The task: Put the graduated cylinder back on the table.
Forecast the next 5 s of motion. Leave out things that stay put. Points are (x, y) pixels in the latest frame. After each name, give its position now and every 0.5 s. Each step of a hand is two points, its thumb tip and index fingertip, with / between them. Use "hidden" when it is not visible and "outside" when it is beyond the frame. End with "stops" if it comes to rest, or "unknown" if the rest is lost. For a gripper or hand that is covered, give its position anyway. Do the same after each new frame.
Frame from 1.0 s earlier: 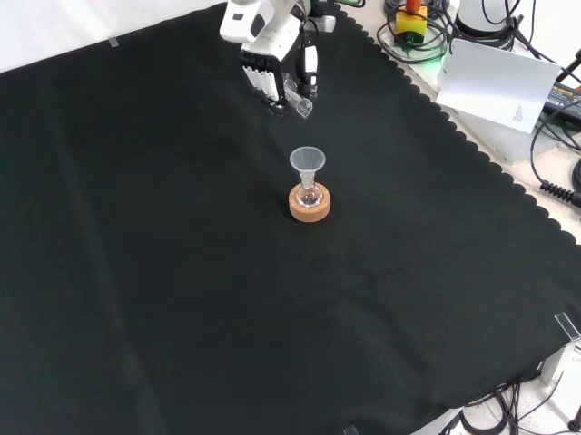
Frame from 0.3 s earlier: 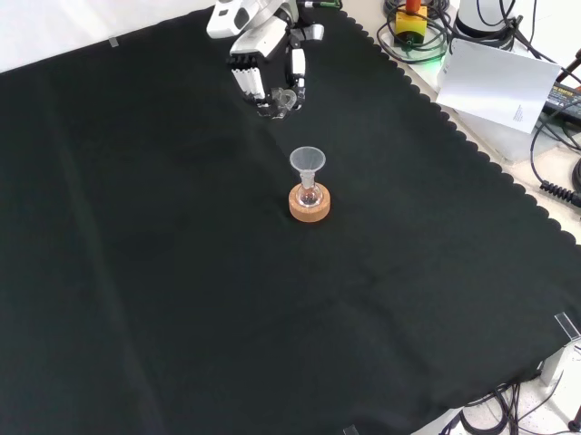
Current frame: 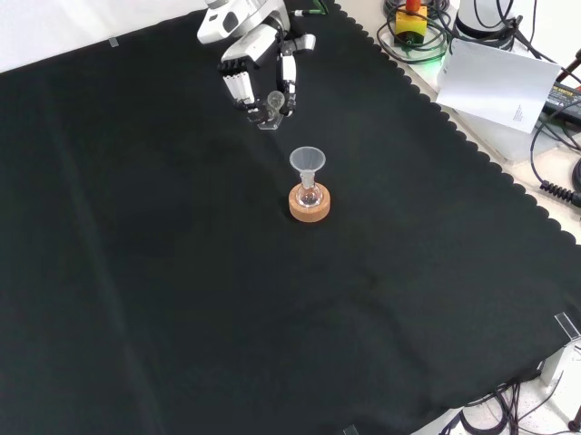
clear graduated cylinder: (271, 110) (257, 124) (254, 143) (252, 154) (245, 158) (241, 162) (239, 161) (237, 162) (235, 165) stops
five-fingered robot hand: (286, 112)/(261, 121) (271, 125)/(244, 132) (268, 144)/(241, 150) (264, 155)/(240, 162) (258, 160)/(234, 167) (254, 164)/(230, 171) (251, 163)/(228, 171) (249, 165)/(226, 172) (248, 167)/(225, 174) stops

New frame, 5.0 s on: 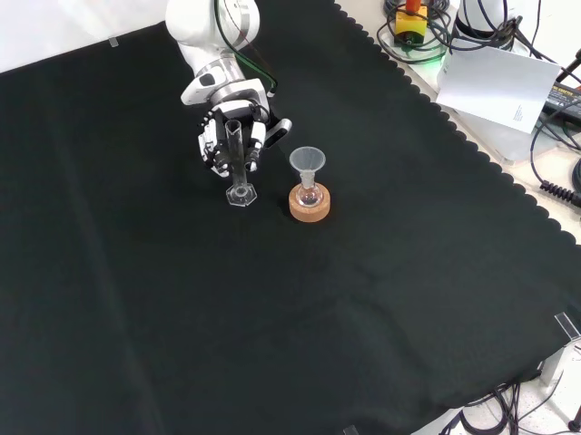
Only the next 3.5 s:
five-fingered robot hand: (251, 169)/(227, 175) (250, 170)/(225, 176) (247, 172)/(221, 178) (243, 171)/(214, 178) (245, 163)/(206, 171) (249, 145)/(197, 152) (254, 110)/(192, 113) (265, 75)/(199, 73)

